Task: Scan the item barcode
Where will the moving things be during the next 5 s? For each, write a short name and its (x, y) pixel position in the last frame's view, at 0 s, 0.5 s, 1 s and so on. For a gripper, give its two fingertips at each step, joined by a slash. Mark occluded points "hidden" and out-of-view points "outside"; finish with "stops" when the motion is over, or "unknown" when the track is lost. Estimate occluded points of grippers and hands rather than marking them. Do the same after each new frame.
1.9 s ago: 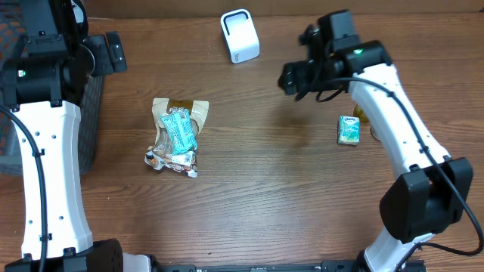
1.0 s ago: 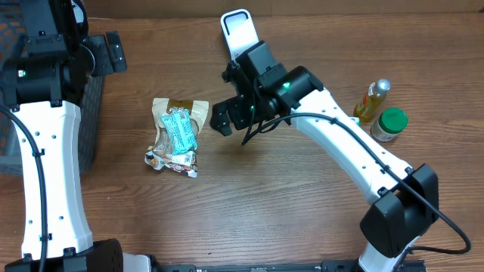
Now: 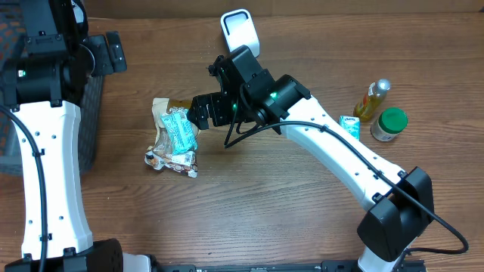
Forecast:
robot's right gripper: (192, 117)/(225, 110) (192, 117)/(226, 110) (192, 117)/(226, 110) (192, 117)/(226, 110) (190, 114)/(224, 107) (191, 115)/(224, 108) (198, 117)/(222, 113) (194, 114)/(214, 112) (179, 139)/(194, 137) (182, 139)/(194, 138) (188, 139)/(189, 139)

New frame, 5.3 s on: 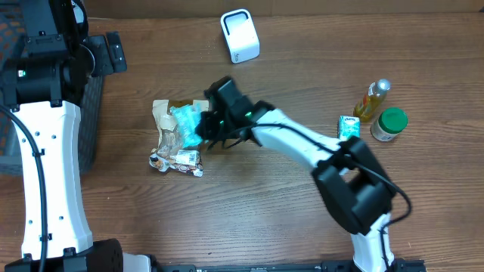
teal wipes packet: (189, 125) (244, 123) (256, 127) (257, 128) (257, 128) (258, 128) (257, 128) (257, 130) stops
robot's right gripper: (202, 130)/(202, 130) (259, 129)/(259, 129) (266, 128)/(280, 128) (253, 126)/(264, 125) (255, 131)/(263, 130) (258, 135)/(263, 135) (258, 136)/(262, 136) (254, 138)/(273, 136) (251, 131)/(277, 128) (253, 146)/(268, 144) (254, 148)/(275, 145)

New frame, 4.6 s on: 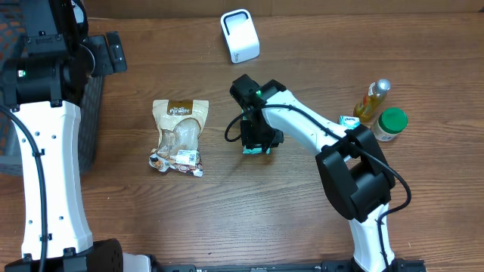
teal wipes packet: (256, 132) (256, 133) (255, 133) (255, 134) (255, 134) (255, 135) (255, 135) (255, 135) (254, 135) (252, 136) (247, 139)
robot's right gripper: (254, 147)/(264, 146) (255, 148)/(278, 144) (247, 114)/(264, 111) (249, 123)/(261, 121) (244, 129)/(272, 123) (243, 109)/(256, 106) (243, 121)/(260, 117) (241, 122)/(272, 114) (259, 143)/(277, 138) (255, 146)/(275, 142) (247, 154)/(278, 147)

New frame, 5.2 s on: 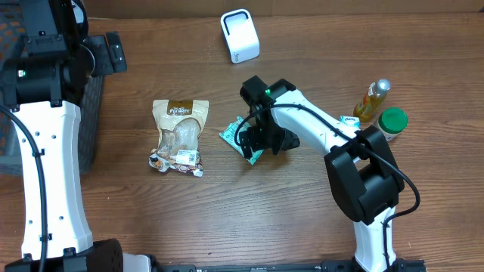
robot's right gripper: (249, 157)/(282, 149) (239, 146)/(272, 139) (238, 153)/(243, 152) (229, 161)/(229, 161) (223, 162)/(223, 162) (217, 156)/(217, 156) (228, 161)/(228, 161) (237, 159)/(237, 159) (239, 159)/(239, 159) (251, 162)/(252, 162) (268, 151)/(270, 149)

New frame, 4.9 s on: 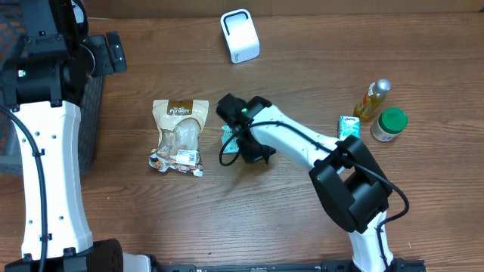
teal wipes packet: (245, 140) (245, 140) (245, 140) (245, 140) (245, 139) (247, 134) (250, 128) stops
robot's right gripper: (263, 153)/(266, 152) (272, 141)/(276, 139) (267, 123)/(282, 123) (256, 135)/(267, 137) (254, 139)/(262, 142) (259, 141)/(259, 141) (266, 127)/(266, 127) stops

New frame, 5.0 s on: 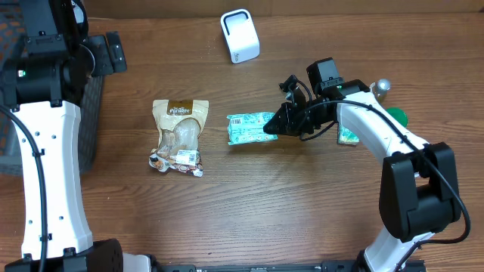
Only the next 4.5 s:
teal wipes packet: (252, 128) (252, 128) (252, 128) (253, 127) (258, 81) (248, 32) (243, 11) (244, 17) (246, 26) (247, 30)
robot's right gripper: (267, 130)/(267, 130) (267, 130)/(267, 130) (267, 130)/(267, 130) (268, 130)/(268, 130) (277, 84)/(277, 84) (276, 29)/(276, 28) (247, 13)/(247, 13) (253, 14)/(253, 14) (250, 29)/(250, 29) (255, 30)/(255, 30)

